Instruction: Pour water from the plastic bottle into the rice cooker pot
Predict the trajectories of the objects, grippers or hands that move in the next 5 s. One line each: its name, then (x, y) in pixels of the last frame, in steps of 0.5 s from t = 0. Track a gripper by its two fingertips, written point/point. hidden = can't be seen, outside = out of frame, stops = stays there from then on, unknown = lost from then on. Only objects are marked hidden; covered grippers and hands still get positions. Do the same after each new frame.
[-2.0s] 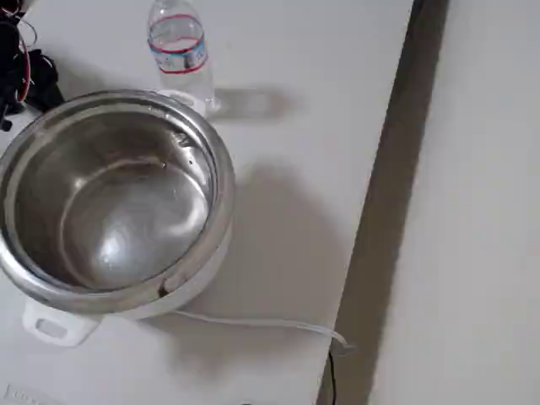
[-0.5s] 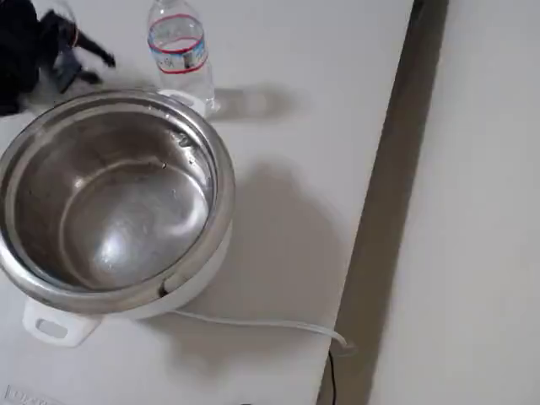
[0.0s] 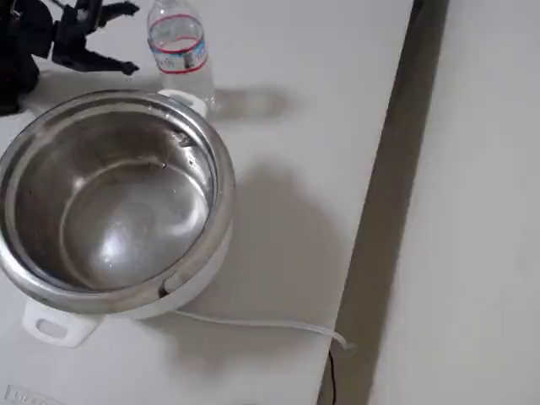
clear plastic water bottle: (181, 53) (182, 54) (185, 50) (190, 39) (187, 30) (154, 31) (131, 35) (149, 53) (160, 68) (140, 73) (135, 78)
black robot gripper: (138, 8)/(138, 68) (169, 38)/(172, 90) (189, 52)/(195, 98) (194, 44)/(200, 82) (197, 37)/(204, 70) outside outside outside (173, 14)/(167, 36) (157, 19)/(152, 41) (152, 24)/(146, 47)

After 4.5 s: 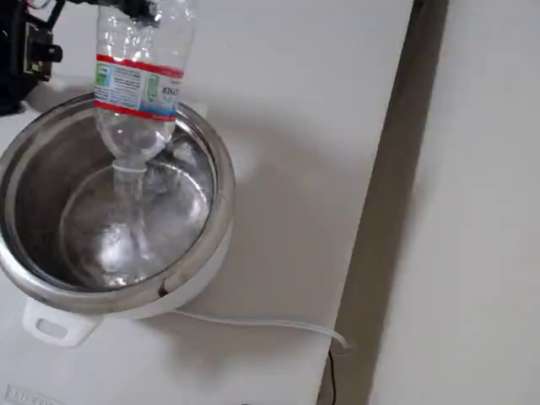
clear plastic water bottle: (140, 73) (135, 78) (129, 82) (124, 84) (118, 85) (115, 86) hidden hidden (184, 30) (205, 48) (239, 77)
black robot gripper: (157, 19)/(152, 41) (152, 24)/(146, 47) (146, 30)/(140, 52) (142, 31)/(136, 54) (139, 31)/(133, 54) (137, 30)/(131, 55) outside outside (171, 28)/(180, 58) (183, 35)/(189, 68) (203, 47)/(205, 85)

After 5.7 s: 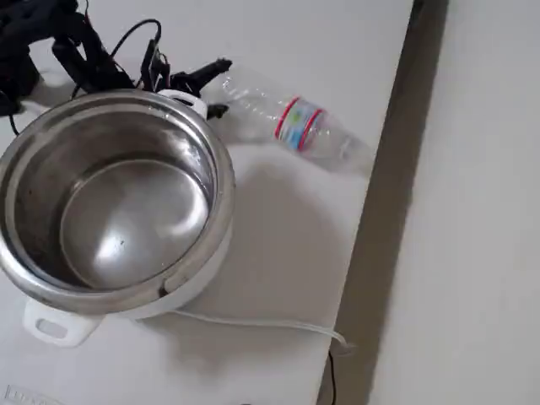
clear plastic water bottle: (288, 117) (308, 125) (321, 129) stops
black robot gripper: (230, 63)/(228, 109) (222, 55)/(220, 105) (201, 50)/(199, 101) (160, 48)/(157, 97) (129, 57)/(124, 100) (111, 82)/(106, 110) (93, 106)/(87, 120) (83, 121)/(76, 127) stops

